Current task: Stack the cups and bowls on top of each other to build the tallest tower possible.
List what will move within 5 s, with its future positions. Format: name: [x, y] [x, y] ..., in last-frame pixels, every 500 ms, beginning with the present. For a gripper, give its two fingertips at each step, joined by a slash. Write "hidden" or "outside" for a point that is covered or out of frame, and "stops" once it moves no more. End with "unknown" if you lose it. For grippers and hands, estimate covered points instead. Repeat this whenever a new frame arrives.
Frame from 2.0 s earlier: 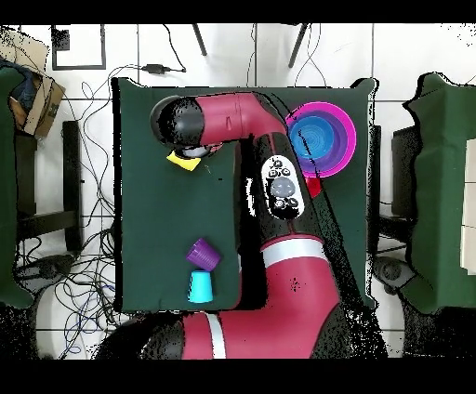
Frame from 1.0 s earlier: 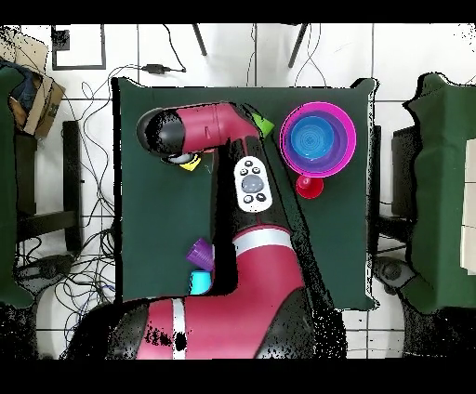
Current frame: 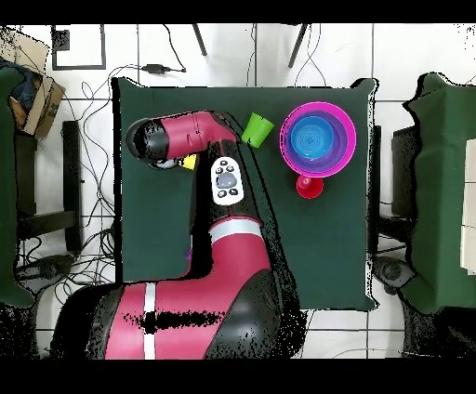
yellow cup: [183, 155] [185, 155] [187, 155] [186, 155] [183, 156] [181, 157] [179, 160] stops
gripper: [171, 143]/[185, 142] [179, 144]/[192, 144] [181, 144]/[195, 144] [182, 143]/[196, 142] [192, 135]/[207, 135] [208, 127]/[223, 128] [203, 128]/[218, 129] [186, 134]/[201, 133] [179, 135]/[194, 135] [177, 134]/[191, 134] [179, 138]/[193, 138]

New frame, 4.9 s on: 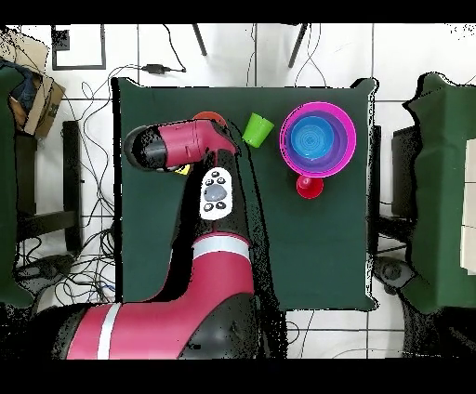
gripper: [178, 136]/[192, 136] [180, 142]/[194, 142] [174, 147]/[187, 147] [163, 149]/[176, 150] [165, 152]/[179, 153] [167, 161]/[180, 163] [160, 164]/[174, 166] [160, 163]/[174, 165] [161, 168]/[175, 170] [165, 173]/[179, 175] [165, 170]/[179, 172]

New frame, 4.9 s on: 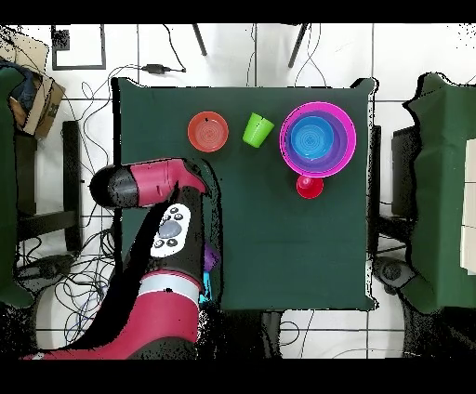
gripper: [165, 170]/[179, 172] [168, 170]/[182, 172] [165, 171]/[178, 173] [156, 171]/[170, 173] [150, 171]/[164, 173] [152, 168]/[166, 170] [154, 168]/[168, 170] [154, 170]/[167, 172] [156, 174]/[170, 177] [158, 179]/[172, 181] [162, 179]/[176, 182]

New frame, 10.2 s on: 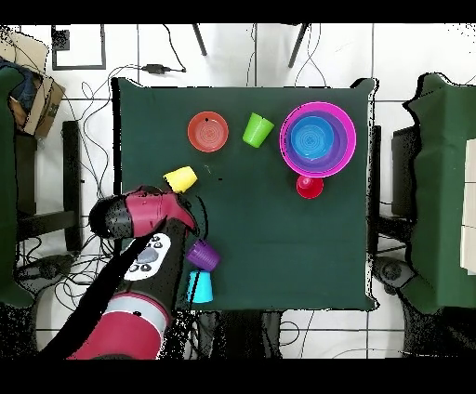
yellow cup: [181, 180] [185, 184] [185, 183] [184, 174] [183, 162] [183, 154] stops
gripper: [165, 187]/[178, 189] [172, 194]/[184, 197] [177, 198]/[185, 200] [181, 197]/[181, 197] [179, 193]/[179, 193] [180, 193]/[180, 193] [175, 192]/[186, 194] [173, 188]/[186, 190] [166, 175]/[179, 177] [158, 163]/[172, 165] [156, 159]/[169, 161]

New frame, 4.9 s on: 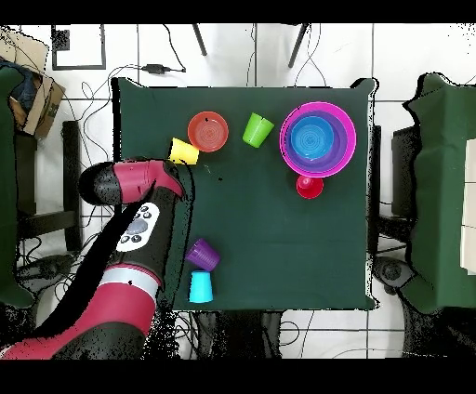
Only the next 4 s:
yellow cup: [183, 152] [183, 152] [184, 151] [189, 149] [192, 148] [191, 148] [194, 145] [184, 142] [181, 141]
small orange bowl: [207, 132] [207, 132] [207, 132] [210, 128] [213, 125] [213, 125] [214, 121] [215, 115] [216, 114]
gripper: [156, 159]/[169, 161] [157, 160]/[170, 162] [161, 159]/[174, 161] [173, 155]/[186, 158] [177, 154]/[190, 157] [178, 154]/[190, 157] [184, 152]/[195, 155] [191, 150]/[191, 150] [191, 151]/[191, 151]

